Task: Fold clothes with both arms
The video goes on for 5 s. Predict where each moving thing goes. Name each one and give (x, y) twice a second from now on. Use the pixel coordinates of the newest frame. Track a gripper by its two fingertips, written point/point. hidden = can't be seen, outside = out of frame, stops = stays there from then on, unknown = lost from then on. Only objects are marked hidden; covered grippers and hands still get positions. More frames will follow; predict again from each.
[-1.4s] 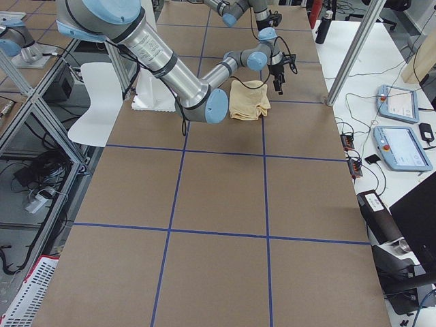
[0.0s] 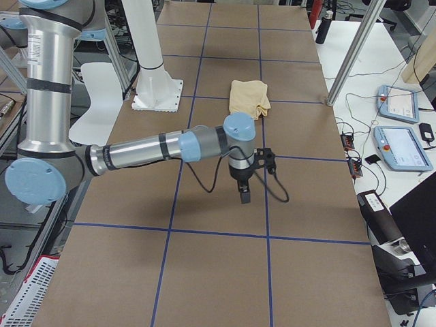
robot's left gripper: outside outside outside outside outside stops
robot's right gripper: (237, 184)/(240, 205) (209, 206)/(209, 229) (214, 201)/(214, 224) (215, 201)/(214, 224) (214, 201)/(214, 224) (216, 204)/(217, 226) (216, 206)/(217, 229) stops

